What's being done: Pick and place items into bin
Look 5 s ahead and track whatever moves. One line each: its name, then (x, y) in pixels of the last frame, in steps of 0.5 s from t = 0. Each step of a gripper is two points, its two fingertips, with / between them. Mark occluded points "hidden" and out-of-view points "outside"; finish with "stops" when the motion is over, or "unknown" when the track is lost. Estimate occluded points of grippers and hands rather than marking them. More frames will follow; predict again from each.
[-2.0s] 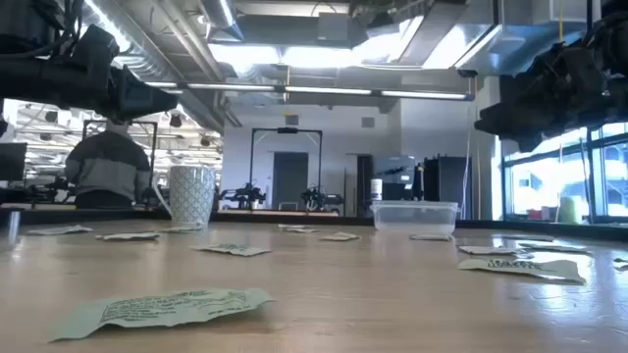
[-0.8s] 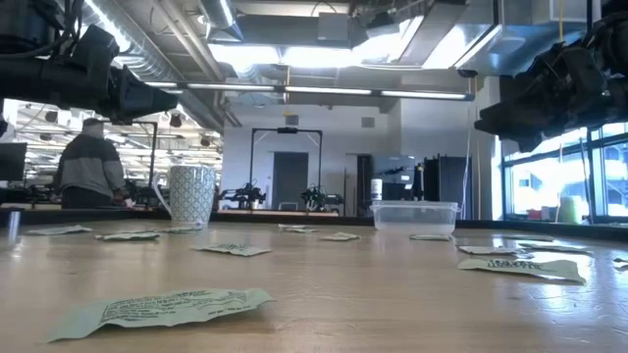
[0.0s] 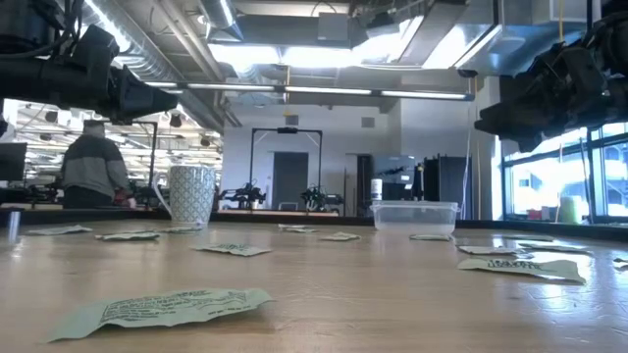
robot's right gripper: (479, 117)/(474, 126) (479, 117)/(474, 126) (479, 117)/(474, 126) (479, 114)/(474, 124) (479, 115)/(474, 124) (487, 92)/(479, 103) (511, 155)/(516, 162) (529, 222)/(531, 220) (516, 238)/(520, 235) (520, 242)/(524, 240) (521, 235)/(522, 235)

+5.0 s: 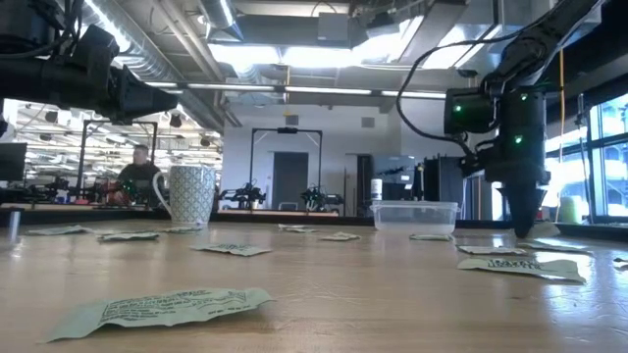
pale green sweetener packet: (537, 231) (468, 192) (398, 172) (401, 182) (404, 193) (405, 197) (406, 203) (408, 219) (409, 226) stops
pale green sweetener packet: (431, 237) (431, 237) (431, 237) (431, 237) (431, 237) (431, 237) (431, 237) (431, 237) (431, 237) (429, 229) (426, 216)
robot's right gripper: (521, 235)/(522, 235) (446, 189)/(447, 189) (388, 170)/(389, 170) (396, 197)/(397, 197) (396, 197)/(397, 197) (396, 196)/(397, 196) (395, 196)/(398, 196) (398, 173)/(398, 174) (427, 224)/(422, 222) (435, 247)/(432, 243) (435, 245)/(434, 244)

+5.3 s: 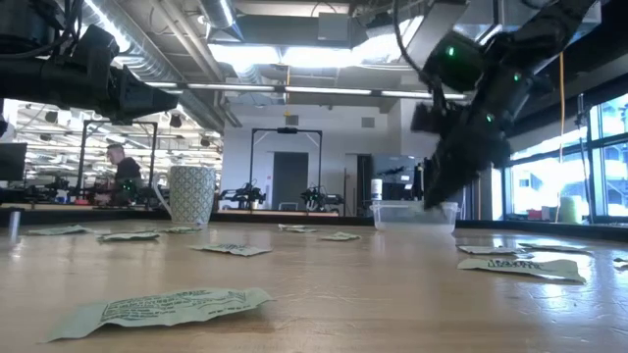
pale green sweetener packet: (425, 208) (409, 178) (416, 198) (418, 226) stops
pale green sweetener packet: (553, 247) (553, 247) (553, 247) (553, 247) (553, 247) (553, 247) (553, 245) (521, 215) (432, 162) (417, 168) (422, 184)
robot's right gripper: (424, 208)/(423, 208) (410, 181)/(411, 180) (416, 199)/(417, 198) (425, 195)/(428, 193) (519, 197)/(514, 202) (559, 238)/(551, 237) (566, 257)/(560, 255) (523, 222)/(521, 222) (415, 150)/(415, 149) (419, 170)/(420, 169) (422, 187)/(423, 186)

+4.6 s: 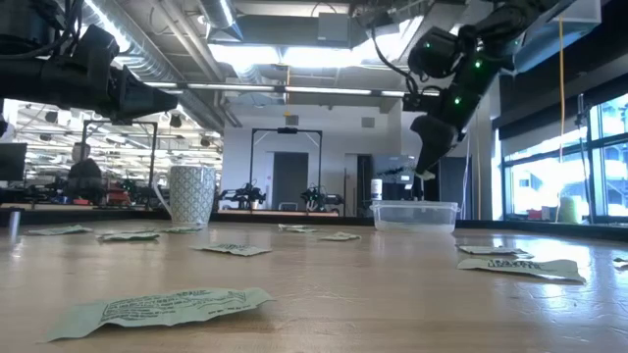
pale green sweetener packet: (419, 173) (422, 187) (422, 198) (421, 207) (415, 222) stops
pale green sweetener packet: (490, 250) (490, 250) (490, 250) (490, 250) (490, 250) (490, 250) (487, 250) (485, 249) (476, 240) (436, 176) (411, 152)
robot's right gripper: (417, 173)/(418, 172) (419, 188)/(420, 187) (427, 197)/(428, 196) (428, 199)/(430, 197) (408, 179)/(407, 180) (449, 173)/(438, 174) (485, 219)/(470, 217) (493, 263)/(479, 258) (489, 263)/(483, 261) (448, 190)/(446, 190) (399, 137)/(399, 136)

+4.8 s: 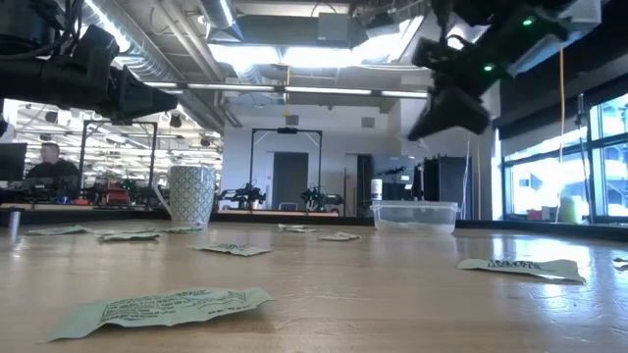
pale green sweetener packet: (411, 138) (410, 173) (412, 200) (414, 215) (412, 223) stops
pale green sweetener packet: (624, 261) (624, 261) (624, 261) (624, 261) (624, 261) (624, 261) (624, 261) (625, 261) (594, 234) (492, 174) (409, 158)
robot's right gripper: (408, 140)/(408, 139) (402, 163)/(402, 163) (411, 207)/(411, 206) (411, 209)/(412, 205) (456, 162)/(456, 164) (574, 164)/(560, 170) outside outside outside (472, 161)/(470, 160) (403, 142)/(403, 141)

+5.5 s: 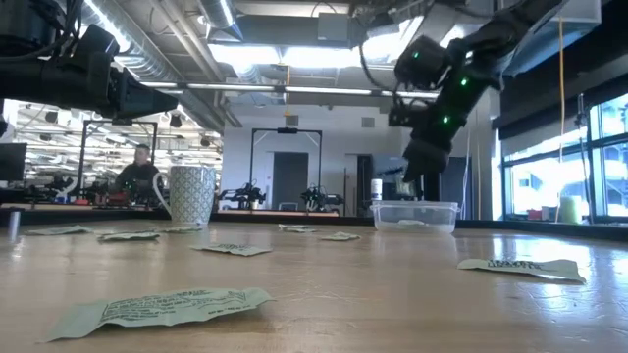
pale green sweetener packet: (405, 187) (404, 207) (413, 224) stops
pale green sweetener packet: (339, 236) (339, 236) (339, 236) (339, 236) (339, 236) (339, 236) (346, 231) (365, 223) (392, 216) (418, 208) (420, 214)
robot's right gripper: (404, 182)/(405, 181) (407, 197)/(408, 195) (392, 162)/(394, 159) (357, 167)/(353, 168) (347, 217)/(343, 216) (350, 241)/(346, 239) (350, 242)/(348, 241) (368, 198)/(366, 197) (406, 163)/(406, 161) (416, 199)/(417, 197) (416, 203)/(417, 200)

